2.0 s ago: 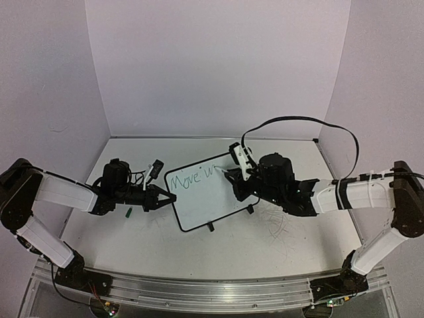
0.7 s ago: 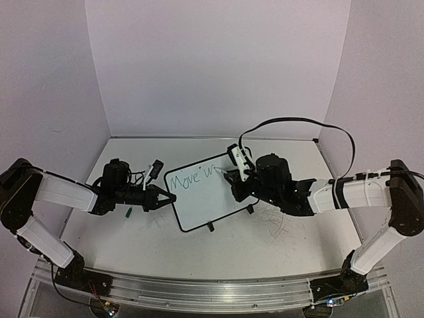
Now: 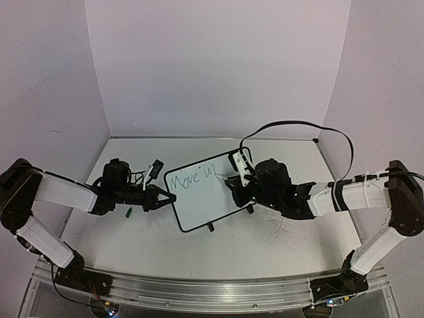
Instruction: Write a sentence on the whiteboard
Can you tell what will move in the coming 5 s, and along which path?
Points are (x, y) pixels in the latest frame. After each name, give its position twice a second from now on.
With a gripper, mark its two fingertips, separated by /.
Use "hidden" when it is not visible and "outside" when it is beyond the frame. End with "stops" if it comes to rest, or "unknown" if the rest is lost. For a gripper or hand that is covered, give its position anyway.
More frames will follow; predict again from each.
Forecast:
white marker pen: (228, 180) (233, 166) (231, 170) (231, 170) (231, 170) (230, 168) (229, 169) (230, 172) (231, 175) (234, 171) (232, 170)
robot's right gripper: (227, 181)/(229, 180) (232, 168)/(233, 167) (231, 171)/(232, 170) (231, 171)/(232, 170) (231, 171)/(233, 170) (230, 170)/(231, 169) (229, 170)/(230, 169) (229, 174)/(231, 173) (230, 178)/(231, 177) (232, 178)/(234, 177) (230, 173)/(231, 172)

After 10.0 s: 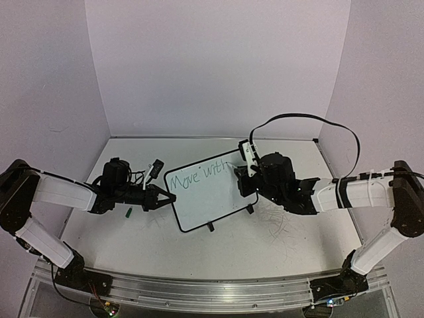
white marker pen: (238, 169) (238, 170) (249, 172) (235, 176) (211, 197) (199, 209) (194, 205) (192, 205) (192, 206) (193, 207) (195, 212)
robot's right gripper: (237, 170)/(238, 169) (236, 172)/(238, 171) (248, 174)/(249, 173) (235, 184)/(237, 182) (210, 202)/(211, 200) (200, 210)/(201, 208) (193, 207)/(194, 205) (192, 207)/(193, 206) (191, 205)/(193, 203) (192, 206)/(193, 204) (195, 214)/(196, 212)

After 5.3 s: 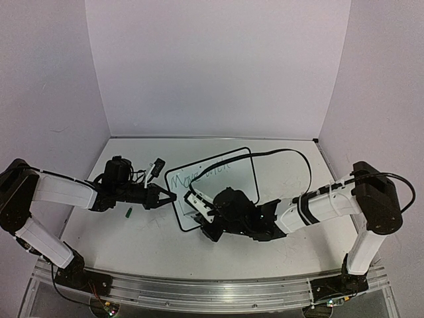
white marker pen: (197, 216) (195, 208) (193, 203) (193, 204) (195, 203) (196, 204) (195, 206) (198, 207) (200, 204) stops
robot's right gripper: (196, 218)/(198, 217) (194, 208)/(195, 207) (192, 206)/(193, 204) (193, 205)/(194, 203) (196, 204)/(197, 203) (196, 206)/(198, 204) (196, 207)/(197, 206) (192, 207)/(194, 206) (201, 201)/(202, 200) stops

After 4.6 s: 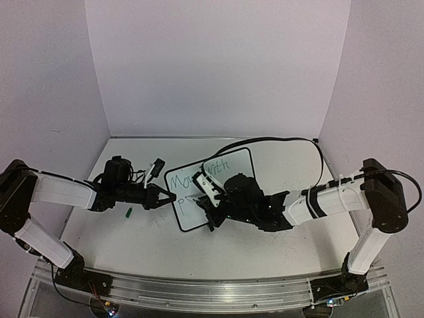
white marker pen: (199, 201) (198, 202) (201, 211) (202, 209) (201, 204) (201, 204) (203, 208) (205, 205) (207, 201) (208, 198) (207, 198)
robot's right gripper: (198, 202)/(200, 201) (198, 203)/(200, 201) (201, 211)/(202, 209) (202, 209)/(203, 207) (200, 202)/(202, 201) (201, 203)/(202, 202) (202, 208)/(204, 206) (212, 200)/(214, 199) (207, 201)/(208, 200) stops

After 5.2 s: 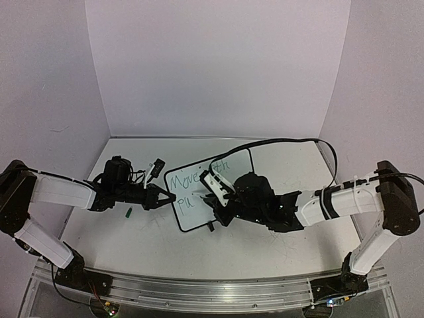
white marker pen: (206, 197) (204, 201) (203, 201) (204, 203) (206, 208) (205, 204) (205, 200) (207, 198) (206, 198) (207, 203) (209, 212)
robot's right gripper: (205, 200)/(207, 198) (203, 203)/(204, 201) (203, 202)/(204, 200) (204, 204)/(205, 203) (206, 211)/(208, 209) (204, 203)/(205, 202) (207, 201)/(208, 200) (207, 199)/(208, 197) (205, 199)/(206, 197) (206, 203)/(207, 201) (209, 214)/(210, 213)

